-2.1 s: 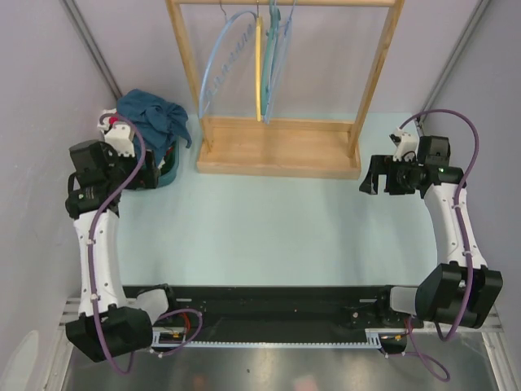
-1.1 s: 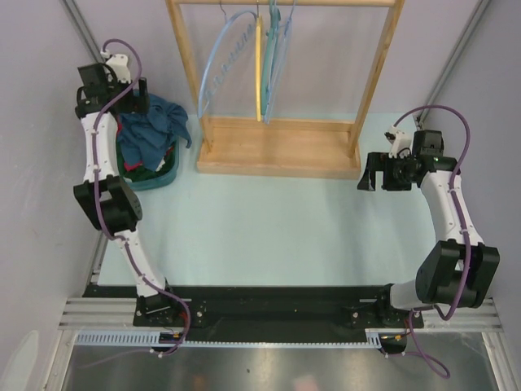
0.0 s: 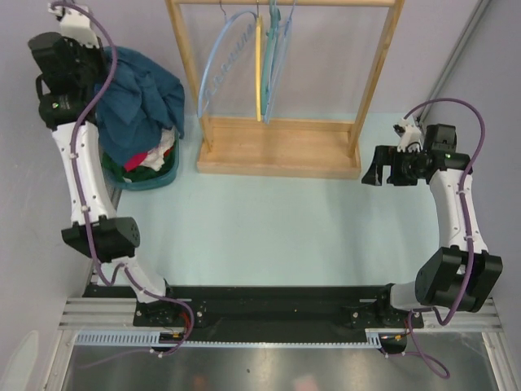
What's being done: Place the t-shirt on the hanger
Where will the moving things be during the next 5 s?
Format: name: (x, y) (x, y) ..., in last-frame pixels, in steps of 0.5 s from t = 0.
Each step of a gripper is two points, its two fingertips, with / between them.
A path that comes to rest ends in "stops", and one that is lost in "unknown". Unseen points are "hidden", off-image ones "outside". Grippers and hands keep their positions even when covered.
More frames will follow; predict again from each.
dark blue t-shirt: (139, 102) (174, 141) (222, 198) (244, 220) (256, 228) (261, 229) (268, 221) (271, 212) stops
robot's left gripper: (106, 57)/(106, 57) (105, 69)/(105, 69) (225, 192)/(225, 192) (232, 176)/(244, 199) (213, 225)/(219, 252) (221, 233)/(221, 261) (224, 233)/(224, 233) (204, 218)/(204, 218) (189, 202)/(196, 219) (227, 226)/(225, 244) (231, 223)/(228, 241)
robot's right gripper: (363, 181)/(386, 181) (365, 175)/(389, 174) (363, 174)/(385, 174) (360, 175)/(382, 176) (301, 238)/(316, 222) (286, 246)/(295, 234) (304, 220)/(304, 220) (326, 197)/(326, 197) (316, 209)/(332, 193) (310, 249)/(313, 232) (313, 233)/(314, 228)

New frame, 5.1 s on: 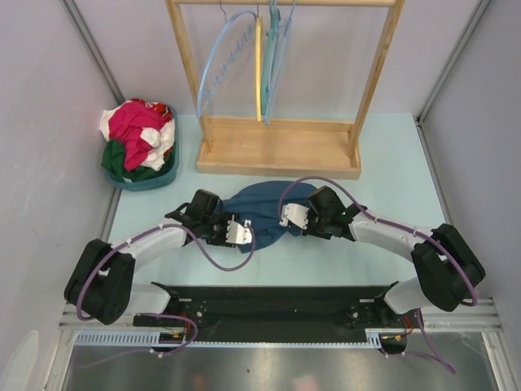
dark blue t-shirt: (267, 213) (270, 207) (274, 199) (282, 195) (279, 231) stops
robot's left gripper: (230, 223)/(228, 238) (229, 226)/(229, 226) (233, 178)/(233, 178) (222, 186)/(222, 186) (228, 238)/(228, 238) (217, 209)/(223, 226) (205, 228)/(212, 245) (203, 227)/(205, 229) (195, 194)/(210, 215) (194, 170)/(214, 191) (192, 166)/(213, 186)
robot's right gripper: (315, 229)/(315, 229) (321, 204)/(321, 204) (339, 153)/(339, 153) (358, 153)/(358, 153) (335, 229)/(335, 229) (329, 220)/(340, 205) (328, 251)/(337, 235) (349, 229)/(349, 229) (338, 166)/(359, 151) (310, 65)/(330, 63) (278, 66)/(289, 67)

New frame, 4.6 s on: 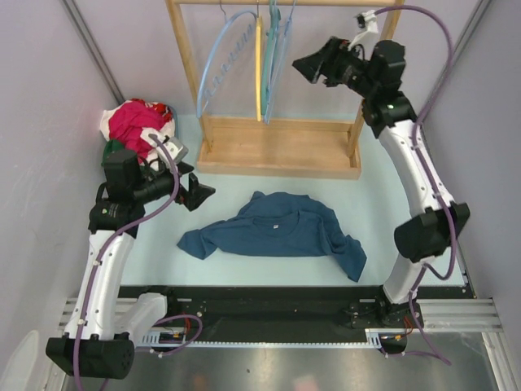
thin light blue hanger: (279, 65) (279, 65) (279, 64) (283, 62) (288, 61) (290, 61) (296, 59) (299, 62) (304, 67) (315, 70) (323, 70)
robot's right gripper: (294, 63)/(310, 64) (279, 58)/(288, 59) (275, 57)/(280, 58) (279, 57)/(279, 57) (288, 51)/(288, 51) (288, 53)/(288, 53) (297, 45)/(297, 45) (297, 57)/(297, 57) (299, 69)/(299, 69) (313, 73)/(313, 73) (320, 72)/(320, 72)

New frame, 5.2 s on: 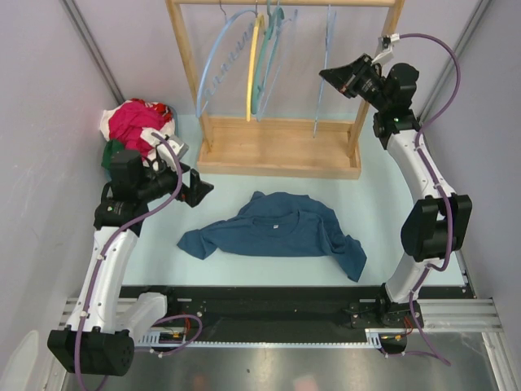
thin light blue hanger: (324, 69) (324, 126) (322, 211) (296, 242) (288, 242) (283, 240) (290, 231) (324, 219) (329, 218) (316, 219) (303, 216)
robot's left gripper: (191, 168)/(213, 185) (194, 180)/(213, 203) (210, 198)/(219, 231) (252, 205)/(251, 239) (258, 238)/(258, 238) (261, 246)/(261, 246) (264, 234)/(264, 240) (242, 215)/(246, 234) (242, 217)/(244, 236) (240, 217)/(242, 237) (237, 221)/(237, 237)
robot's right gripper: (322, 72)/(322, 72) (323, 129)/(323, 129) (321, 212)/(321, 212) (299, 251)/(299, 251) (295, 250)/(295, 232) (289, 236)/(288, 207) (277, 220)/(277, 220) (311, 208)/(311, 208) (314, 207)/(314, 207) (304, 207)/(304, 207) (289, 203)/(289, 203)

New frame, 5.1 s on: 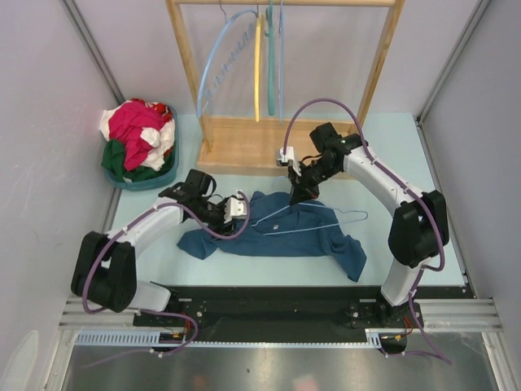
thin light blue hanger: (301, 216) (296, 214) (294, 217) (291, 218) (288, 220) (286, 219) (280, 220) (270, 220) (267, 221) (275, 222) (275, 222)
robot's left gripper: (238, 222)/(237, 238) (242, 224)/(241, 232) (239, 210)/(238, 223) (245, 223)/(243, 229) (240, 211)/(238, 225) (245, 219)/(243, 231) (250, 224)/(249, 227) (255, 220)/(255, 226) (246, 215)/(244, 230) (233, 214)/(233, 227) (240, 225)/(240, 230)
robot's right gripper: (289, 203)/(289, 203) (285, 200)/(285, 200) (285, 204)/(285, 204) (279, 205)/(279, 205) (277, 206)/(277, 206) (275, 205)/(275, 205) (268, 207)/(268, 207) (260, 208)/(260, 208) (257, 208)/(257, 208) (264, 209)/(264, 209) (262, 209)/(262, 209)

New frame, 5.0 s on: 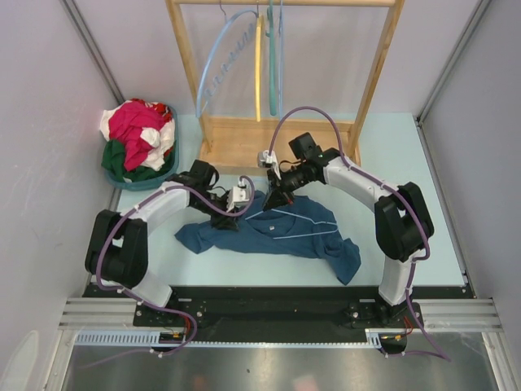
thin light blue hanger: (275, 222) (271, 222) (273, 222) (274, 230) (274, 231) (270, 227) (262, 220) (261, 218) (271, 211) (279, 202) (283, 200)
robot's left gripper: (240, 224)/(240, 230) (250, 222)/(250, 224) (250, 222)/(250, 222) (252, 229)/(252, 229) (252, 230)/(252, 230) (249, 231)/(249, 231) (236, 223)/(236, 223) (231, 220)/(231, 220) (246, 218)/(246, 218) (257, 203)/(257, 203) (257, 201)/(257, 201)
robot's right gripper: (262, 209)/(262, 209) (259, 209)/(259, 209) (264, 209)/(264, 193) (295, 202)/(302, 197) (287, 220)/(295, 214) (301, 220)/(301, 220) (317, 214)/(317, 214) (323, 209)/(323, 209) (312, 207)/(312, 207) (302, 197)/(309, 176) (288, 209)/(288, 196)

